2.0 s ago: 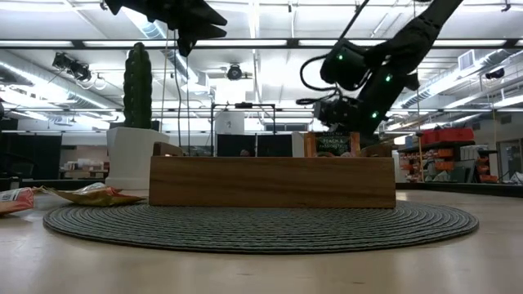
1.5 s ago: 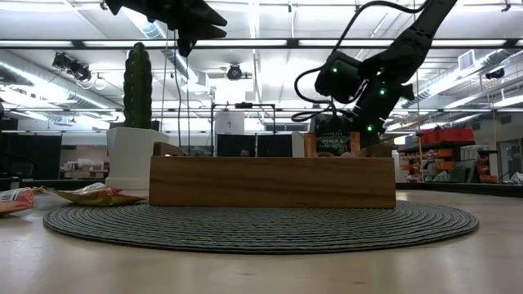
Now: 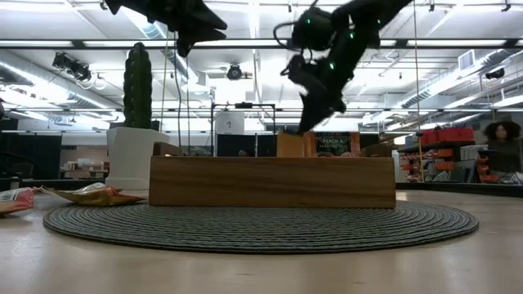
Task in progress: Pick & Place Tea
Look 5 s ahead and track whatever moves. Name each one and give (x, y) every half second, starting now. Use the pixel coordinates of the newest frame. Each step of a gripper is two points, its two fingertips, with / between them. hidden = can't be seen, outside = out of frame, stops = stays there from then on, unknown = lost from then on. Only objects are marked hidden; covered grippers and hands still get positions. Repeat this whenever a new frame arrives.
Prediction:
orange peach tea packet: (291, 149) (275, 97) (260, 45) (255, 33) (252, 30) (248, 24) (245, 17) hidden hidden hidden hidden
robot's left gripper: (225, 38)/(226, 28) (226, 39)/(226, 33) (230, 29)/(231, 29) (231, 22)/(237, 20) (238, 36)/(246, 36) (239, 34)/(242, 35) (238, 33)/(240, 32) (244, 4)/(244, 1) outside stops
robot's right gripper: (299, 132)/(299, 132) (279, 63)/(279, 63) (263, 18)/(263, 18) (263, 15)/(263, 15) (256, 9)/(256, 9) (254, 6)/(254, 6) outside outside outside outside outside

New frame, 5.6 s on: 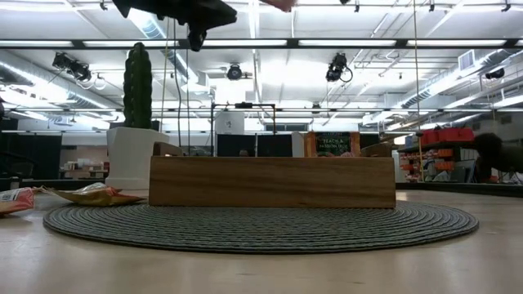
orange peach tea packet: (279, 0) (305, 5) (325, 35) (337, 94) (339, 127) (333, 145) (334, 157) (334, 165) stops
robot's left gripper: (235, 18)/(234, 12) (215, 3)/outside outside stops
robot's right gripper: outside outside (330, 12)/(330, 12) (328, 65)/(328, 65) (331, 104)/(331, 104) (337, 127)/(337, 127) (332, 127)/(331, 127) (327, 111)/(325, 112) (317, 68)/(321, 74) (336, 67)/(341, 77) (360, 141)/(367, 149)

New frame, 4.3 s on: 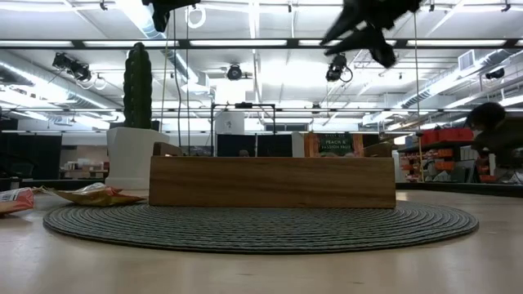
orange peach tea packet: hidden hidden hidden hidden hidden hidden hidden hidden (334, 94) (334, 40) (323, 30)
robot's left gripper: (200, 1)/outside (200, 1)/outside (201, 2)/outside (201, 2)/outside (201, 2)/outside (200, 4)/outside (200, 4)/outside (200, 5)/outside (201, 5)/outside (199, 9)/(199, 4) (196, 17)/(196, 12)
robot's right gripper: (320, 45)/(324, 54) (357, 121)/(363, 129) (354, 165)/(364, 174) (338, 173)/(354, 191) (334, 181)/(346, 195) (349, 192)/(349, 192) (336, 171)/(336, 171) (348, 127)/(348, 127) (351, 85)/(351, 85) (342, 20)/(342, 20) (326, 12)/(326, 12)

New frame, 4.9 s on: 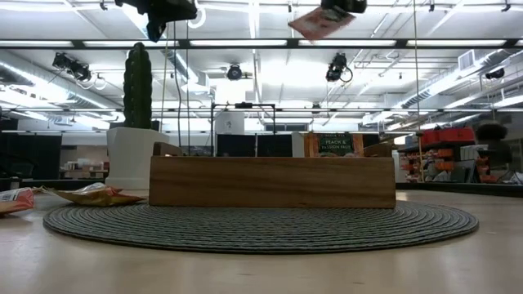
orange peach tea packet: (321, 22) (330, 61) (336, 90) (335, 103) (335, 117) (335, 127) (335, 133) (334, 138) stops
robot's right gripper: (325, 6)/(325, 6) (327, 43)/(327, 43) (325, 72)/(325, 72) (347, 102)/(347, 102) (333, 98)/(333, 98) (320, 99)/(320, 99) (327, 111)/(327, 111) (326, 109)/(326, 110) (318, 93)/(312, 100) outside/(277, 14) (340, 76)/(335, 83)

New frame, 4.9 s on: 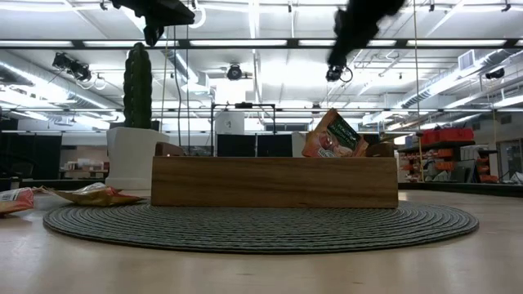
orange peach tea packet: (334, 141) (334, 141) (334, 141) (336, 133) (342, 121) (352, 122) (346, 136) (337, 125) (296, 68) (289, 58) (289, 55)
robot's left gripper: (194, 22)/(194, 17) (194, 24)/(194, 19) (194, 25)/(194, 20) (194, 25)/(194, 20) (194, 25)/(194, 20) (194, 26)/(194, 21) (194, 26)/(194, 21) (194, 23)/(194, 18) (216, 21)/(216, 15) (242, 42)/(237, 13) (253, 65)/(250, 36)
robot's right gripper: (333, 56)/(329, 65) (343, 112)/(338, 115) (339, 120)/(334, 121) (342, 124)/(342, 124) (356, 90)/(356, 90) (354, 94)/(354, 94) (348, 115)/(348, 115) (349, 105)/(349, 105) (306, 39)/(306, 39) (303, 36)/(303, 36) (302, 36)/(302, 36)

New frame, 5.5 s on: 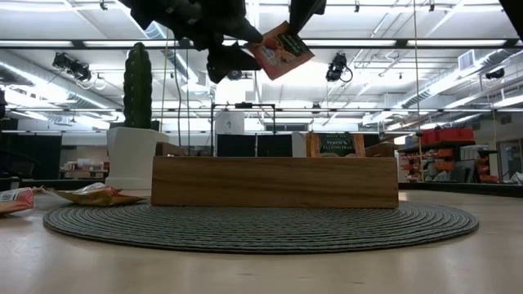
orange peach tea packet: (280, 51) (277, 40) (285, 8) (288, 0) (288, 0) (288, 0) (298, 20) (311, 45) (324, 69) (347, 133) (342, 151)
robot's left gripper: (259, 66)/(259, 40) (259, 53)/(259, 51) (275, 21)/(275, 20) outside outside outside (252, 24)/(252, 18) outside outside stops
robot's right gripper: (293, 32)/(293, 32) (287, 20)/(287, 20) outside outside outside outside outside outside (328, 48)/(328, 48) (348, 111)/(348, 111) (339, 128)/(339, 129)

